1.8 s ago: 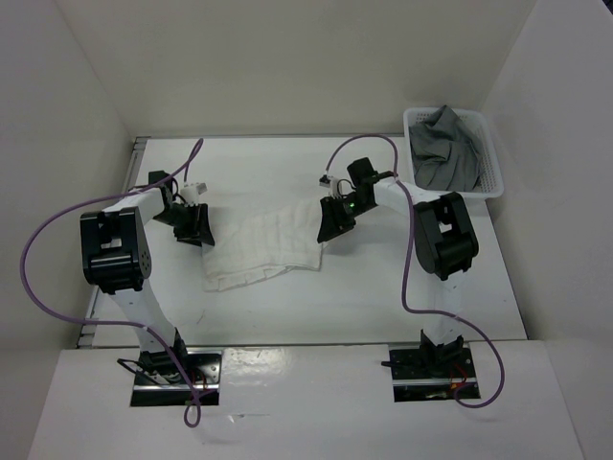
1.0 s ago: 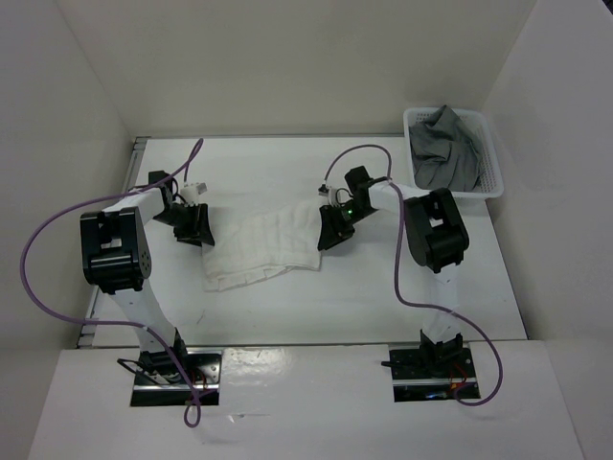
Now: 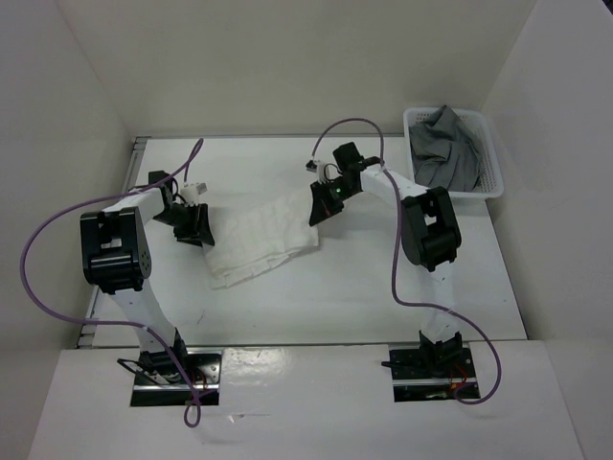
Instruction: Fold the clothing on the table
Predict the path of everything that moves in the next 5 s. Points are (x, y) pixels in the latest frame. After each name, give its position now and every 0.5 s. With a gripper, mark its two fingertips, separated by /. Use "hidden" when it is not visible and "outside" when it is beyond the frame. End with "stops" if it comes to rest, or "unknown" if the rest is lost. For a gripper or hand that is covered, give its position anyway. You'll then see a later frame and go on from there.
white garment: (262, 236) (269, 228) (273, 225) (279, 221) (287, 216) stops
robot's right gripper: (310, 225)/(310, 225) (312, 205)/(312, 205) (316, 204)/(316, 204) (322, 201)/(322, 201) (323, 169)/(328, 166) (333, 199)/(337, 196) (342, 220)/(347, 217) (345, 219)/(350, 216) (347, 212)/(353, 210) (338, 224)/(338, 224) (329, 218)/(348, 206)

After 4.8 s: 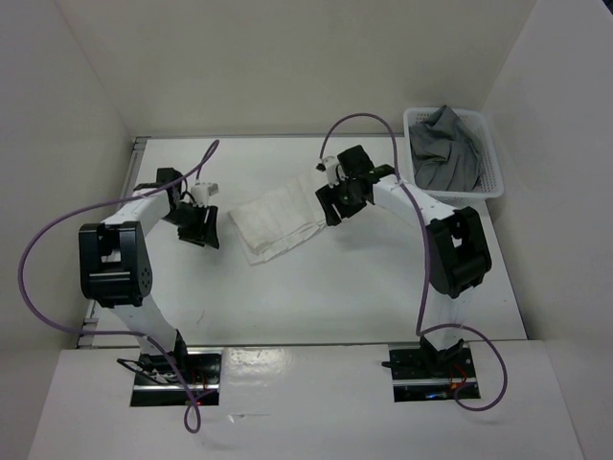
white garment: (289, 215) (289, 215) (288, 218) (282, 234) (271, 256) (273, 256) stops
robot's left gripper: (206, 245)/(219, 246) (201, 242)/(219, 245) (190, 237)/(216, 242) (190, 242)/(215, 247) (199, 248)/(222, 252) (204, 257)/(217, 262) (211, 260)/(211, 260) stops
robot's right gripper: (328, 224)/(343, 214) (317, 200)/(337, 189) (306, 187)/(326, 178) (305, 211)/(327, 201) (289, 226)/(311, 213) (347, 176)/(373, 170) (346, 204)/(367, 198) (335, 222)/(352, 216) (329, 223)/(343, 218) (315, 232)/(327, 226) (320, 232)/(324, 230)

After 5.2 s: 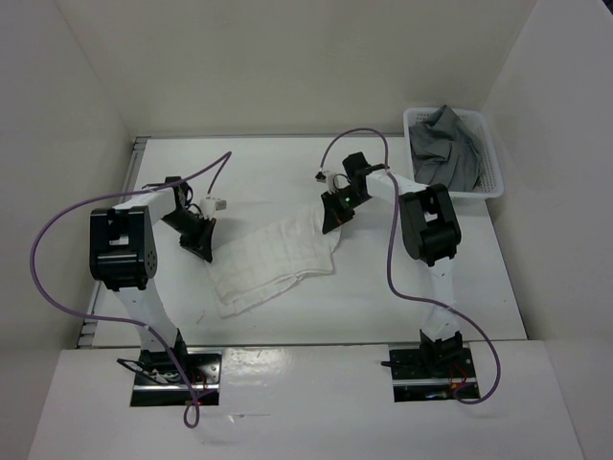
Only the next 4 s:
white garment: (276, 259) (278, 249) (273, 246) (268, 250) (267, 255) stops
robot's left gripper: (211, 260)/(211, 260) (216, 253)/(216, 253) (224, 247)/(224, 247) (225, 246)/(225, 246) (226, 246)/(226, 246) (227, 246)/(227, 246) (226, 246)/(228, 246) (175, 230)/(191, 230) (150, 239)/(180, 239)
robot's right gripper: (323, 232)/(323, 232) (326, 209)/(326, 209) (295, 211)/(295, 211) (264, 219)/(264, 219) (248, 250)/(248, 250) (234, 252)/(235, 249) (227, 252)/(231, 237) (329, 188)/(345, 174) (415, 229)/(448, 225)

